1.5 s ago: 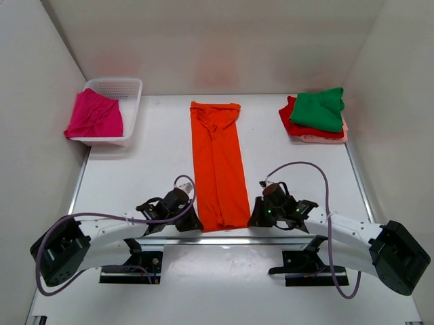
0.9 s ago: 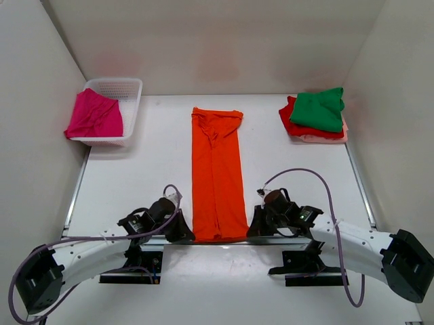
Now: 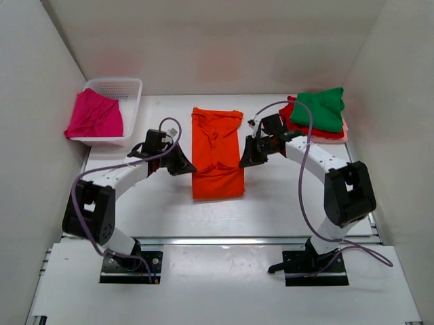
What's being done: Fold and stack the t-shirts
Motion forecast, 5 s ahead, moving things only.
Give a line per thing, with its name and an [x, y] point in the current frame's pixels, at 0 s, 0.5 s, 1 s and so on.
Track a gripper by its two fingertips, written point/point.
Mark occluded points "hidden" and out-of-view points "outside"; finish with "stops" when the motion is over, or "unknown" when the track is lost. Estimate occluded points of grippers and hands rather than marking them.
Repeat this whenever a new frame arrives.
orange t-shirt: [217, 154] [217, 152] [217, 150] [217, 149] [217, 149] [216, 151] [215, 162] [220, 181] [223, 168] [223, 159] [231, 151]
robot's left gripper: [196, 170]/[196, 170] [194, 159]/[194, 159] [190, 152]/[197, 145] [187, 148]/[194, 139] [187, 192]/[200, 185] [193, 185]/[200, 181] [190, 199]/[190, 199] [189, 216]/[189, 216] [195, 174]/[195, 174] [197, 135]/[198, 134] [204, 129]/[207, 125]
robot's right gripper: [240, 166]/[241, 166] [237, 153]/[239, 153] [236, 147]/[238, 147] [246, 133]/[257, 136] [237, 187]/[251, 189] [238, 183]/[246, 185] [238, 201]/[240, 201] [241, 226]/[242, 226] [248, 186]/[249, 187] [247, 147]/[249, 147] [254, 134]/[255, 134]

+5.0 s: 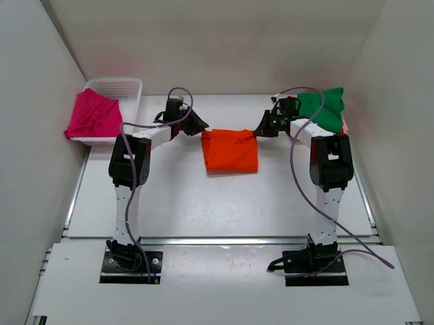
orange t-shirt: [231, 151] [231, 150] [232, 149] [232, 149] [230, 152] [228, 151] [227, 146] [226, 141] [225, 139] [224, 141] [218, 149]
robot's left gripper: [204, 129]/[207, 125] [203, 126]/[209, 121] [210, 130]/[217, 125] [214, 132]/[214, 132] [203, 142]/[203, 142] [199, 135]/[199, 135] [200, 124]/[200, 124] [196, 129]/[197, 129] [187, 132]/[198, 121] [210, 134]/[223, 125] [208, 147]/[222, 139]
robot's right gripper: [254, 134]/[255, 134] [252, 131]/[253, 132] [252, 132]/[253, 132] [253, 132]/[254, 133] [246, 131]/[248, 131] [245, 126]/[246, 126] [242, 114]/[243, 114] [241, 125]/[244, 125] [237, 136]/[254, 134] [248, 135]/[265, 138] [236, 150]/[252, 152]

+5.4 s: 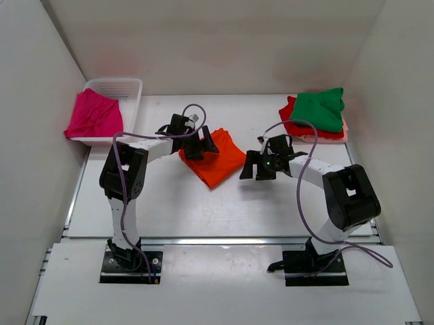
orange t-shirt: [214, 157] [214, 157] [214, 166] [213, 166] [216, 166] [218, 166] [215, 169] [235, 153] [263, 131] [298, 102] [312, 106]
robot's left gripper: [203, 159]/[218, 153] [202, 159]/[217, 153] [201, 160]/[216, 154] [200, 154]/[215, 147] [200, 177]/[213, 168] [201, 177]/[214, 167] [201, 177]/[213, 167] [188, 169]/[199, 158] [187, 173]/[198, 162] [187, 178]/[198, 167] [186, 180]/[197, 170]
robot's right gripper: [241, 177]/[256, 178] [238, 147]/[248, 148] [236, 175]/[240, 176] [236, 159]/[251, 161] [227, 155]/[244, 157] [218, 160]/[232, 160] [221, 169]/[223, 170] [241, 150]/[243, 150] [268, 128]/[271, 127] [305, 97]/[308, 96] [322, 106]/[325, 106]

